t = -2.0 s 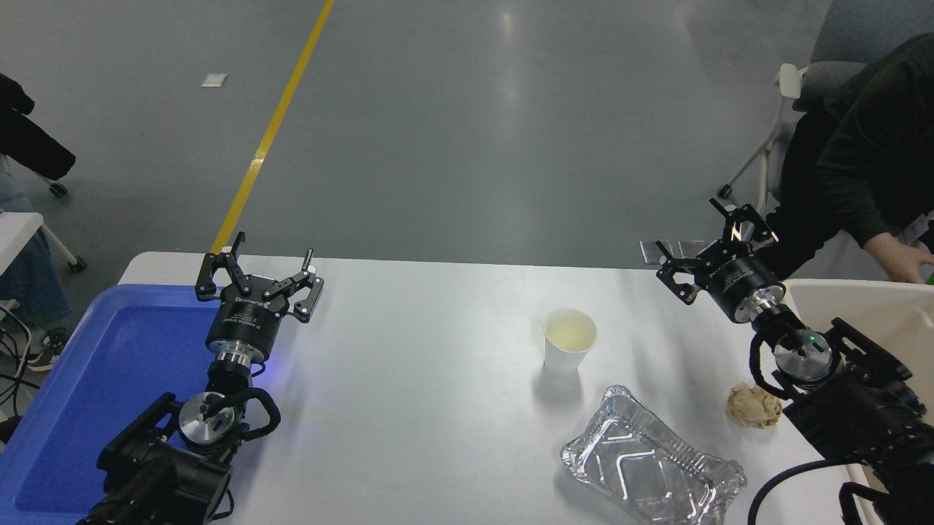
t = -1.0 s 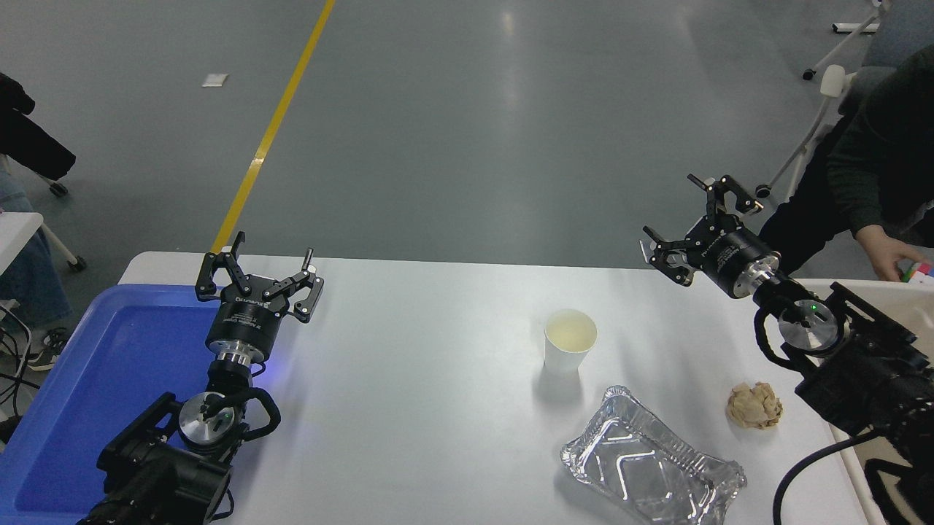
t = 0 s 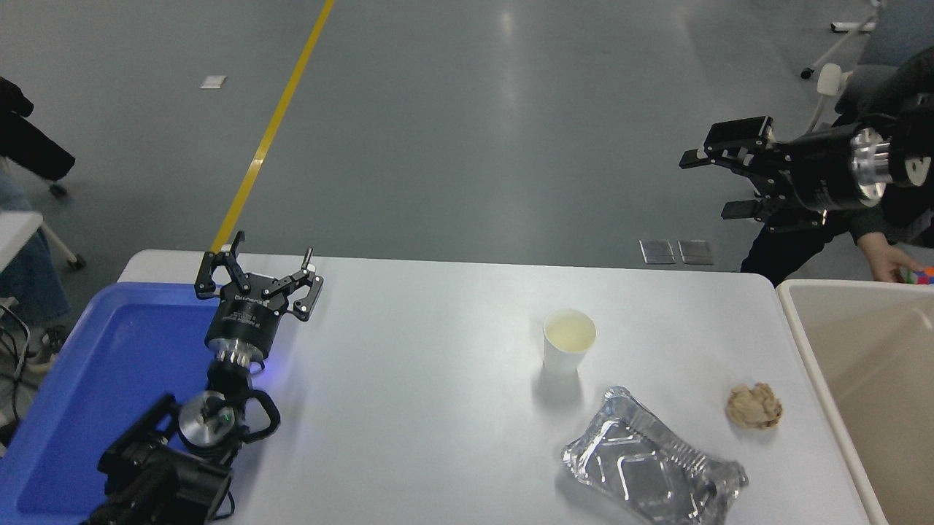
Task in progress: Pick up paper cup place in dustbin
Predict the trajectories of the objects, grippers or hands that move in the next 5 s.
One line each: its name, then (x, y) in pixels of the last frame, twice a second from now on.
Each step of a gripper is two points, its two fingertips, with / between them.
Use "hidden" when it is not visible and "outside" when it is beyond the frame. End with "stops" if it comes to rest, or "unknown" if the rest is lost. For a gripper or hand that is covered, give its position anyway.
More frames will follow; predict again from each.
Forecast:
white paper cup: (569, 343) (569, 343) (569, 343) (569, 343) (569, 343) (569, 343) (569, 342) (569, 340) (576, 331) (611, 278) (684, 190)
robot's right gripper: (689, 164)/(727, 210) (664, 218)/(730, 228) (616, 234)/(687, 226) (587, 245)/(652, 232) (568, 283)/(627, 274) (559, 316)/(613, 308) (566, 325)/(616, 316) (586, 328)/(604, 324) (596, 329)/(596, 329) (633, 262)/(633, 262) (710, 183)/(710, 183)

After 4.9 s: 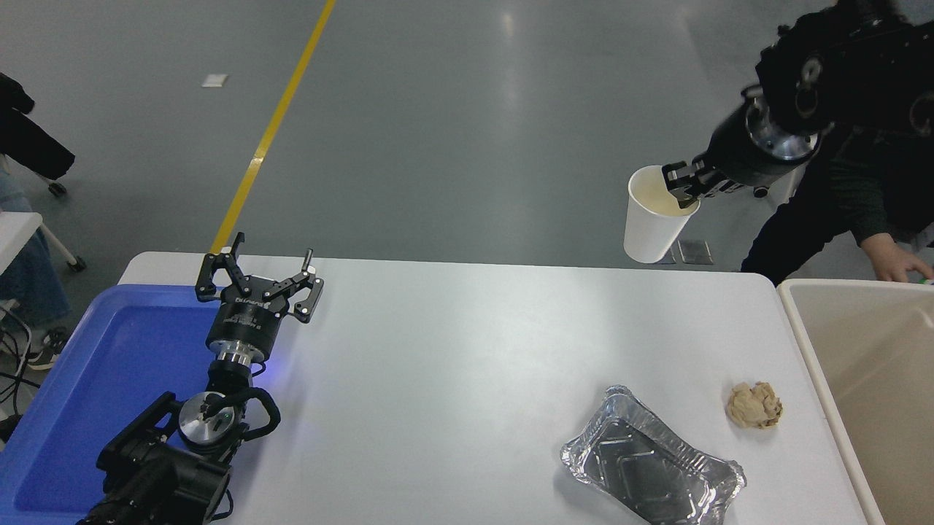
white paper cup: (657, 214) (797, 93) hidden hidden hidden (931, 367) (918, 392) hidden hidden hidden hidden
robot's right gripper: (694, 195)/(694, 195) (843, 87)/(843, 87) outside outside outside outside outside outside/(916, 466) outside outside (847, 138)/(880, 191)

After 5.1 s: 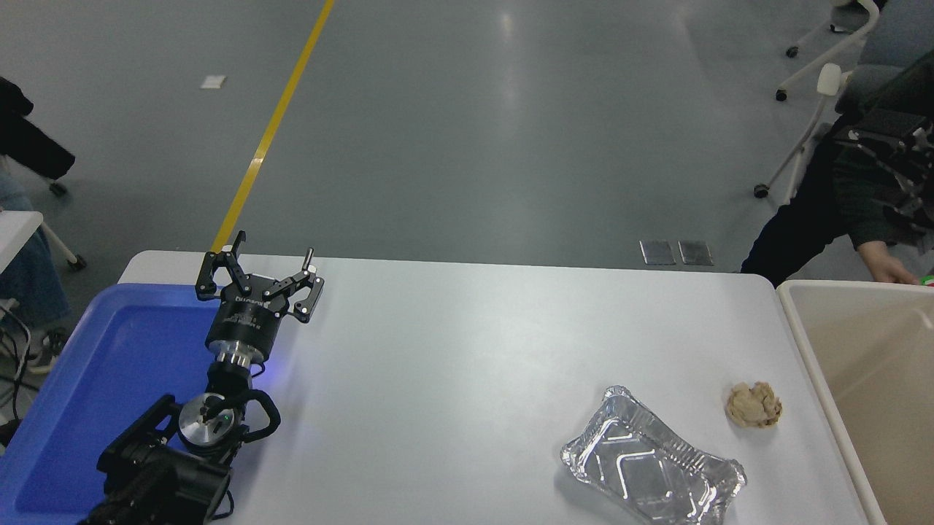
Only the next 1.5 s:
robot's right gripper: (822, 141)/(865, 187) (727, 168)/(794, 179) (640, 262)/(713, 254) (612, 307)/(693, 307)

